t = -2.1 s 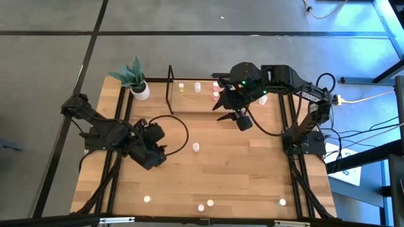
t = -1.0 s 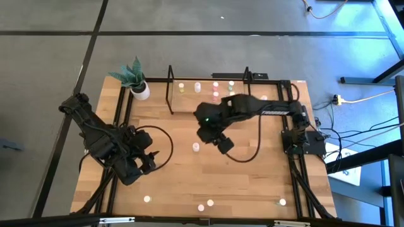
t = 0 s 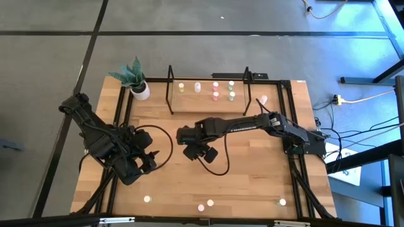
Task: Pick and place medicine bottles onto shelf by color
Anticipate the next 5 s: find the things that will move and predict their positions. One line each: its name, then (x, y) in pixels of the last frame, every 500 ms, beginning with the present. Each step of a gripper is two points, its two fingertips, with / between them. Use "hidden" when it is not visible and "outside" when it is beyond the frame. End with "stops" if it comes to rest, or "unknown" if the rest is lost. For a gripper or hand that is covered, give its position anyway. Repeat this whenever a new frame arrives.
robot's right gripper: (196, 152)/(190, 146) (195, 151)/(189, 146) (195, 151)/(189, 145) (197, 153)/(188, 147) (198, 150)/(190, 144) (203, 153)/(195, 148) (200, 150)/(192, 144) (198, 150)/(194, 146) (195, 152)/(191, 147) (195, 153)/(193, 147) (195, 140)/(194, 134)

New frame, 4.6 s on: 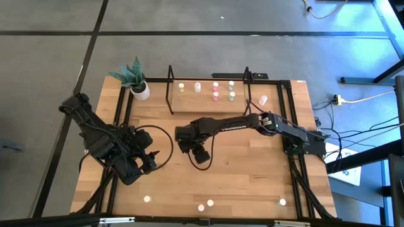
robot's left gripper: (152, 141)/(159, 151) (153, 140)/(159, 150) (155, 135)/(162, 145) (158, 122)/(167, 131) (159, 116)/(169, 124) (158, 121)/(168, 129) stops
robot's right gripper: (194, 151)/(192, 146) (195, 135)/(194, 128) (199, 108)/(201, 103) (196, 101)/(199, 96) stops

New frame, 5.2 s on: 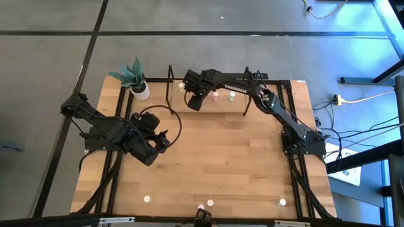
robot's left gripper: (158, 123)/(167, 131) (158, 123)/(167, 131) (158, 123)/(167, 131) (158, 123)/(167, 131) (158, 123)/(167, 131) (158, 123)/(167, 131) (159, 123)/(168, 131) (171, 139)/(177, 151) (168, 167)/(170, 180) (152, 186)/(151, 200) (146, 196)/(145, 210)
robot's right gripper: (196, 100)/(199, 94) (196, 100)/(199, 94) (196, 98)/(199, 92) (200, 99)/(203, 93) (205, 95)/(208, 89) (214, 96)/(217, 89) (223, 134)/(222, 124) (239, 162)/(235, 151) (244, 174)/(241, 162) (228, 177)/(226, 164) (225, 181)/(222, 169)

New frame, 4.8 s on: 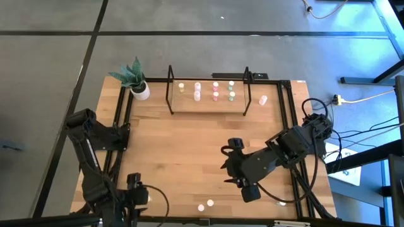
robot's left gripper: (147, 194)/(146, 208) (147, 195)/(147, 208) (147, 191)/(148, 203) (149, 193)/(150, 205) (149, 193)/(151, 205) (150, 195)/(151, 206) (150, 197)/(151, 204) (150, 199)/(150, 203) (161, 193)/(161, 197) (175, 175)/(176, 179) (184, 150)/(185, 154)
robot's right gripper: (225, 181)/(222, 169) (225, 181)/(222, 169) (225, 181)/(222, 169) (225, 181)/(222, 169) (225, 181)/(222, 169) (225, 181)/(222, 169) (225, 181)/(222, 169) (223, 178)/(221, 166) (219, 167)/(219, 154) (218, 153)/(220, 141) (231, 130)/(234, 119)

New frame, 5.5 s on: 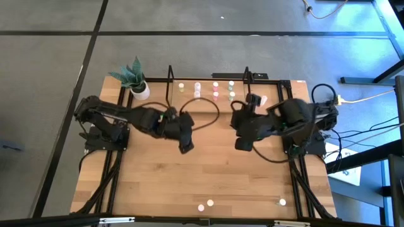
robot's left gripper: (189, 128)/(190, 131) (186, 118)/(188, 122) (185, 110)/(187, 113) (180, 91)/(181, 95) (181, 89)/(182, 93) (183, 94)/(184, 97) stops
robot's right gripper: (231, 126)/(234, 115) (237, 129)/(241, 120) (229, 146)/(228, 136) (224, 137)/(225, 128) (219, 127)/(220, 118) (219, 121)/(221, 112) (219, 121)/(221, 111) (219, 121)/(220, 111) (219, 121)/(220, 111) (219, 121)/(220, 111) (220, 112)/(224, 103)

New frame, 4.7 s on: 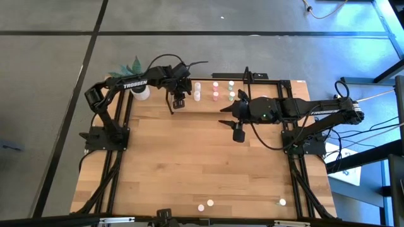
robot's right gripper: (219, 121)/(220, 111) (222, 112)/(225, 103) stops

